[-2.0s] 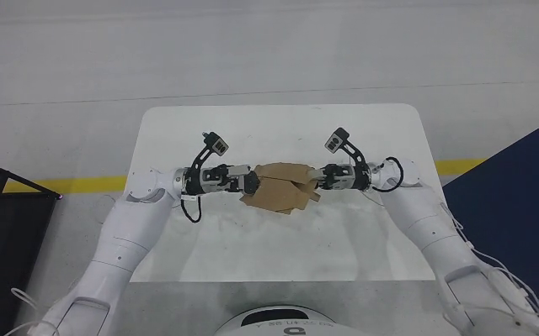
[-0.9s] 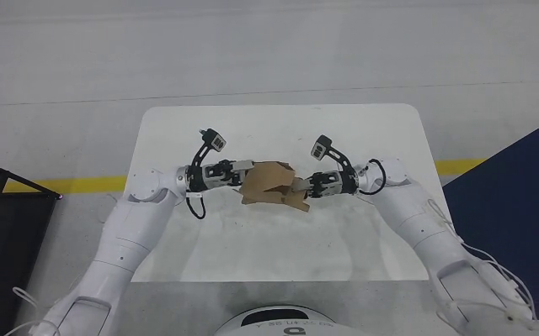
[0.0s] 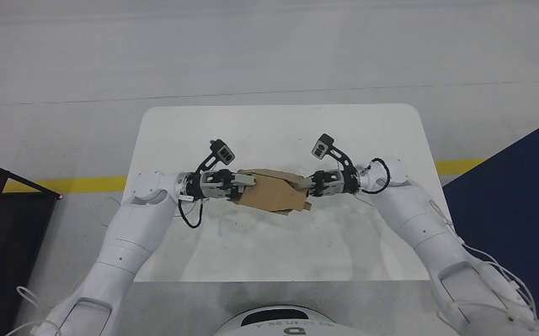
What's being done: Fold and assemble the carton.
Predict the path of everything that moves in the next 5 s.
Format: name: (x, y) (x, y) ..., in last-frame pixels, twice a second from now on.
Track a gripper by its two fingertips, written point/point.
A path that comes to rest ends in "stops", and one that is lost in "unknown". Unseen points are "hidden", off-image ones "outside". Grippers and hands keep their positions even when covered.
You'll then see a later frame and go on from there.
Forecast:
brown cardboard carton: (271, 191) (269, 192) (271, 186) (270, 181) (268, 178) (265, 168) (258, 153) (254, 155) (259, 163) (256, 157) (255, 150)
robot's left gripper: (262, 185)/(253, 175) (264, 188)/(256, 177) (260, 178)/(256, 173) (263, 183)/(261, 179) (261, 188)/(259, 184) (255, 153)/(250, 148) (254, 149)/(249, 144) (241, 128)/(231, 120) (257, 152)/(249, 141) (248, 147)/(239, 137) (245, 141)/(235, 132)
robot's right gripper: (291, 186)/(291, 186) (288, 185)/(288, 185) (288, 184)/(288, 184) (290, 182)/(289, 183) (290, 185)/(289, 185) (301, 170)/(291, 192) (321, 156)/(301, 183) (328, 143)/(314, 161) (317, 146)/(311, 163) (316, 156)/(308, 168) (320, 159)/(309, 172)

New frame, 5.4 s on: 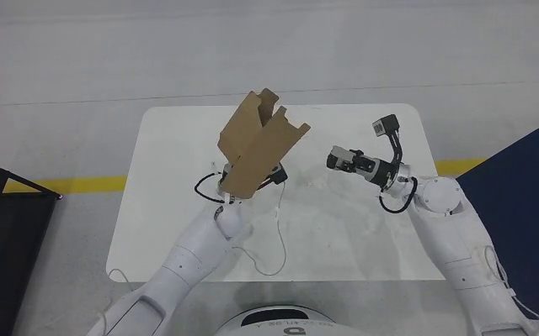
brown cardboard carton: (255, 144) (264, 147) (275, 159) (265, 150) (267, 136) (259, 132) (254, 133) (254, 132) (253, 130) (253, 131) (252, 137)
robot's left gripper: (245, 124)/(245, 120) (257, 125)/(258, 122) (274, 141)/(276, 140) (263, 137)/(265, 137) (263, 113)/(263, 113) (264, 113)/(261, 110) (259, 118)/(254, 113) (262, 120)/(256, 114) (249, 112)/(245, 107) stops
robot's right gripper: (334, 149)/(326, 154) (342, 144)/(337, 145) (324, 142)/(343, 127) (318, 150)/(339, 125) (279, 160)/(305, 133) (248, 164)/(279, 136) (239, 165)/(276, 135) (231, 168)/(268, 137) (257, 140)/(297, 120) (299, 98)/(346, 102) (283, 106)/(336, 108)

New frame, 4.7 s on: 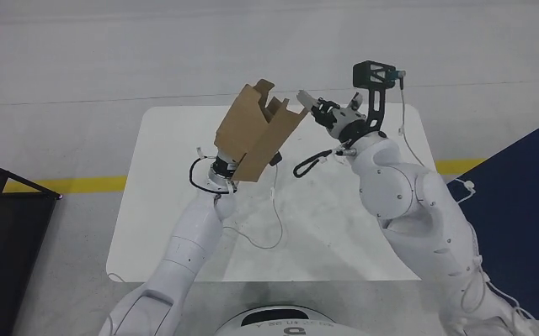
brown cardboard carton: (253, 132) (252, 139) (255, 142) (256, 145) (251, 153) (246, 154) (240, 152) (234, 151) (235, 150) (236, 144) (235, 142)
robot's left gripper: (248, 112)/(242, 105) (252, 115)/(246, 108) (251, 116)/(244, 109) (257, 124)/(250, 115) (253, 123)/(245, 114) (255, 125)/(247, 116) (244, 119)/(236, 111) (238, 118)/(230, 110) (241, 118)/(233, 110) (238, 112)/(231, 105) (238, 112)/(236, 106)
robot's right gripper: (297, 94)/(348, 100) (266, 124)/(321, 119) (278, 110)/(334, 112) (291, 106)/(344, 111) (263, 140)/(316, 133) (254, 137)/(310, 128) (276, 107)/(329, 113) (262, 132)/(315, 132) (241, 142)/(297, 135) (277, 109)/(329, 117) (273, 106)/(322, 114)

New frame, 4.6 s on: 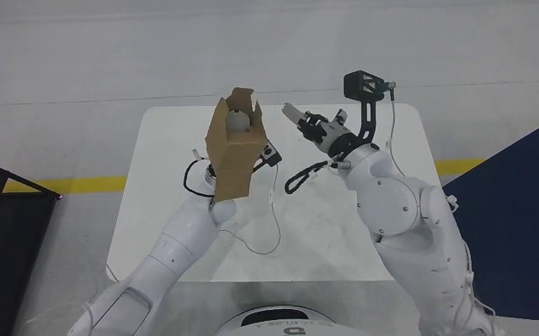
brown cardboard carton: (236, 142) (235, 143) (237, 146) (241, 150) (246, 153) (246, 153) (245, 153) (246, 152) (243, 153) (237, 155) (237, 153)
robot's left gripper: (237, 110)/(232, 104) (238, 112)/(236, 106) (241, 114)/(239, 108) (249, 119)/(246, 112) (259, 123)/(255, 116) (258, 123)/(254, 116) (257, 123)/(253, 115) (255, 121)/(249, 113) (250, 122)/(242, 113) (241, 127)/(231, 117) (240, 125)/(227, 118)
robot's right gripper: (282, 107)/(330, 117) (269, 107)/(318, 114) (249, 126)/(301, 125) (248, 124)/(310, 106) (237, 115)/(303, 94) (251, 123)/(314, 104) (243, 124)/(307, 106) (269, 88)/(312, 103) (269, 83)/(287, 119) (278, 58)/(270, 123) (265, 64)/(259, 123)

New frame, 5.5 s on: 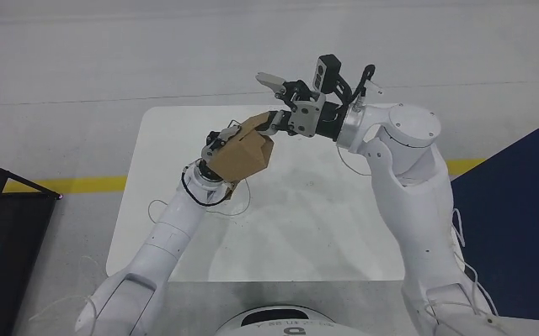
robot's right gripper: (259, 72)/(258, 124) (251, 88)/(255, 128) (251, 98)/(259, 139) (273, 75)/(275, 136) (278, 68)/(271, 129) (259, 89)/(261, 134) (260, 112)/(263, 132) (269, 131)/(271, 138) (272, 122)/(279, 142) (272, 125)/(288, 149) (262, 135)/(284, 162)

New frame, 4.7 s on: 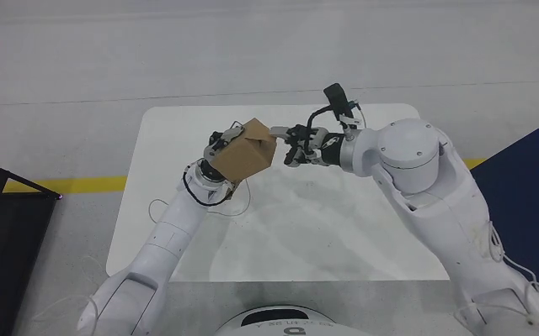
robot's left gripper: (249, 130)/(237, 122) (246, 130)/(234, 122) (246, 130)/(234, 122) (246, 130)/(234, 122) (246, 130)/(234, 122) (246, 129)/(234, 121) (239, 122)/(228, 114) (243, 121)/(233, 113) (251, 126)/(241, 117) stops
robot's right gripper: (269, 128)/(289, 156) (259, 130)/(288, 166) (259, 128)/(290, 168) (259, 128)/(290, 168) (259, 128)/(290, 168) (260, 128)/(289, 168) (261, 126)/(289, 169) (253, 142)/(285, 177) (250, 146)/(285, 181) (267, 126)/(297, 169) (269, 125)/(298, 168)

